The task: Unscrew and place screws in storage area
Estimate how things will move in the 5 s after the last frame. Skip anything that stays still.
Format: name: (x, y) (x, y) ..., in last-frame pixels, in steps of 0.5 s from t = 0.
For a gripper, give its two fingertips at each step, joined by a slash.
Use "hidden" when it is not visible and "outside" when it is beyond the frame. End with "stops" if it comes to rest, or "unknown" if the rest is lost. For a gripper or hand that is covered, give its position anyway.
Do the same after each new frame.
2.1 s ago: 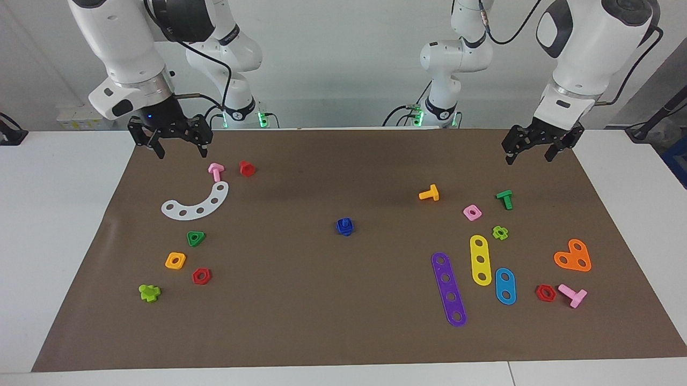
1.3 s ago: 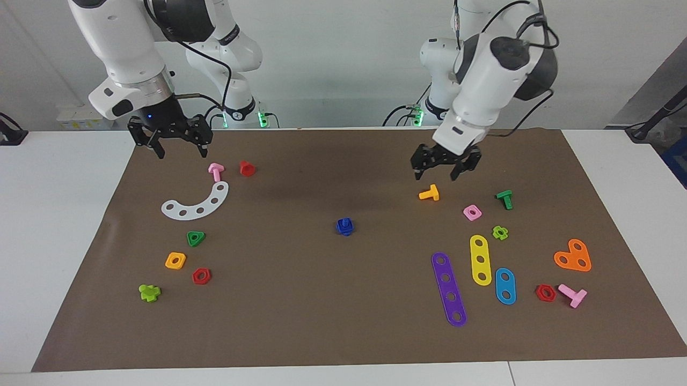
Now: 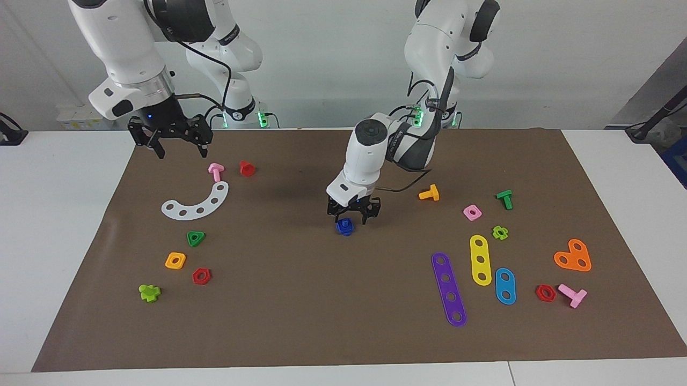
blue square nut: (345, 225) (345, 225) (345, 225) (345, 224) (353, 225) (377, 230) (410, 238) hidden (435, 225) stops
left gripper: (161, 159)/(205, 157) (161, 159)/(205, 157) (161, 159)/(205, 157) (161, 159)/(205, 157) (161, 159)/(205, 157) (161, 159)/(205, 157) (171, 161)/(214, 159) (211, 177)/(252, 175) (270, 209)/(308, 207) (313, 226)/(347, 225) (331, 235)/(360, 234)
right gripper: (336, 223)/(364, 224) (335, 225)/(361, 226) (335, 226)/(356, 228) (336, 225)/(353, 228) (344, 227)/(361, 228) (369, 231)/(386, 232) (409, 233)/(426, 235) (427, 223)/(444, 225) (438, 219)/(458, 222) (492, 178)/(525, 181) (509, 142)/(550, 143)

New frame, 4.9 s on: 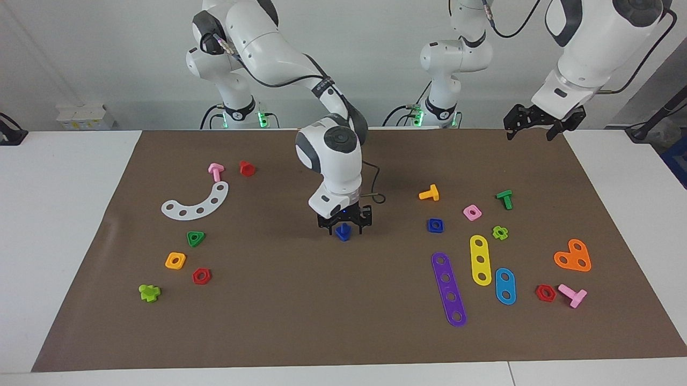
blue triangle-head screw: (343, 232) (344, 232) (342, 232) (289, 234) (254, 236) (237, 238) (231, 238) stops
left gripper: (331, 235)/(361, 234) (334, 235)/(355, 234) (337, 231)/(347, 230) (284, 232)/(294, 231) (248, 235)/(259, 232) (231, 237)/(241, 235) (219, 236)/(237, 234) (200, 228)/(233, 228) (182, 213)/(221, 215) (168, 171)/(209, 174) (163, 151)/(206, 155)
right gripper: (509, 139)/(550, 140) (512, 156)/(553, 156) stops

